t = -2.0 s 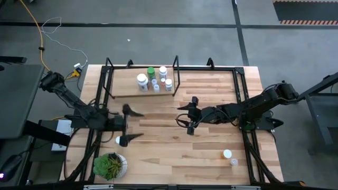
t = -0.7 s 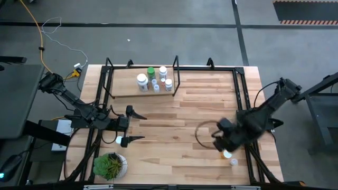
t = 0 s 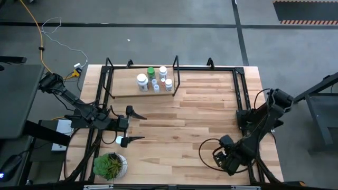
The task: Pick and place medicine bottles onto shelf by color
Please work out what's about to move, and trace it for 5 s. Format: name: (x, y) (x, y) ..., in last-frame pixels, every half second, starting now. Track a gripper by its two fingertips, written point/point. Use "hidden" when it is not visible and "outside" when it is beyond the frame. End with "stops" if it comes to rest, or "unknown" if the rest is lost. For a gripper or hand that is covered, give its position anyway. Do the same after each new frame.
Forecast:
robot's right gripper: (222, 157)/(230, 152) (224, 156)/(232, 152) (225, 154)/(233, 150) (225, 155)/(233, 150) (224, 154)/(231, 149) (224, 153)/(231, 149) (226, 151)/(228, 150) (226, 150)/(227, 149) (219, 171)/(225, 162) (223, 171)/(230, 161) (229, 181)/(230, 167)

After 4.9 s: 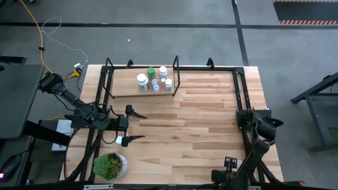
orange pill bottle with white cap: (231, 173) (231, 173) hidden hidden (200, 153) (194, 145) (183, 131) (173, 120) (168, 123) (166, 125) (166, 125)
robot's left gripper: (147, 119)/(145, 136) (147, 119)/(145, 136) (147, 119)/(145, 136) (147, 119)/(145, 136) (147, 119)/(145, 136) (147, 119)/(145, 136) (152, 119)/(152, 136) (163, 113)/(166, 128) (166, 118)/(167, 134) (167, 118)/(168, 133) (170, 119)/(172, 132)
robot's right gripper: (229, 180)/(230, 166) (231, 183)/(230, 169) (230, 181)/(229, 169) (231, 176)/(230, 170) (203, 165)/(203, 158) (191, 146)/(193, 139) (174, 125)/(175, 118) (171, 124)/(171, 117) (165, 127)/(165, 120) (164, 130)/(163, 123) (163, 130)/(163, 123)

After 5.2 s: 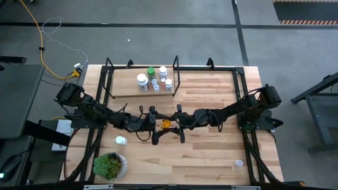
robot's left gripper: (170, 117)/(172, 129) (170, 116)/(172, 128) (170, 118)/(172, 127) (170, 118)/(172, 125) (170, 118)/(172, 125) (166, 122)/(166, 129) (162, 119)/(162, 126) (164, 119)/(163, 126) stops
robot's right gripper: (163, 129)/(163, 122) (163, 129)/(163, 122) (163, 129)/(163, 122) (163, 126)/(163, 118) (163, 126)/(164, 115) (169, 127)/(169, 116) (169, 128)/(169, 117) (166, 125)/(167, 114) (163, 124)/(164, 113) stops

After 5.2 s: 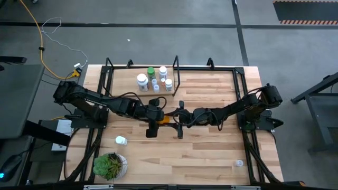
orange pill bottle with white cap: (163, 120) (163, 119) (163, 119) (165, 120) (162, 110) (159, 106) (156, 104) (154, 102) (154, 100) (154, 98) (154, 96)
robot's left gripper: (165, 118)/(165, 125) (162, 117)/(161, 126) (158, 115)/(156, 125) (157, 109)/(157, 120) (142, 101)/(141, 110) (153, 103)/(153, 112) (153, 100)/(152, 109) (155, 94)/(155, 103) (156, 92)/(156, 101) (156, 92)/(156, 99) (155, 91)/(156, 97)
robot's right gripper: (163, 122)/(164, 115) (163, 122)/(164, 115) (164, 122)/(165, 115) (167, 123)/(168, 117) (164, 116)/(164, 108) (159, 108)/(161, 100) (158, 106)/(160, 98) (158, 107)/(159, 99) (157, 106)/(159, 98) (157, 106)/(158, 98) (156, 105)/(159, 94)

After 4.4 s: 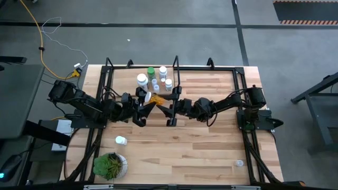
orange pill bottle with white cap: (154, 99) (154, 96) (152, 95) (149, 97) (139, 97) (132, 93) (132, 91) (132, 88) stops
robot's left gripper: (156, 92)/(156, 100) (155, 92)/(156, 98) (154, 90)/(155, 97) (154, 95)/(156, 101) (138, 94)/(143, 98) (128, 89)/(134, 91) (130, 87)/(136, 88) (130, 87)/(136, 87) (129, 86)/(136, 87) (132, 86)/(140, 89) (128, 85)/(136, 89)
robot's right gripper: (157, 106)/(158, 98) (157, 106)/(159, 95) (155, 106)/(160, 95) (165, 109)/(168, 98) (170, 109)/(173, 98) stops

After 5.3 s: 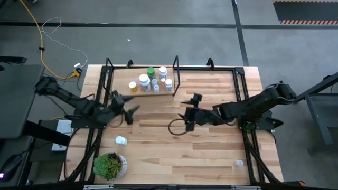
robot's left gripper: (135, 96)/(140, 104) (138, 123)/(136, 135) (139, 119)/(139, 130) (122, 130)/(122, 140) (122, 131)/(121, 141) (122, 131)/(121, 141) (126, 123)/(125, 133) (121, 133)/(122, 143) (121, 131)/(123, 141) (121, 132)/(126, 140) (125, 127)/(132, 133)
robot's right gripper: (178, 113)/(181, 103) (183, 128)/(186, 117) (179, 123)/(182, 113) (180, 121)/(183, 111) stops

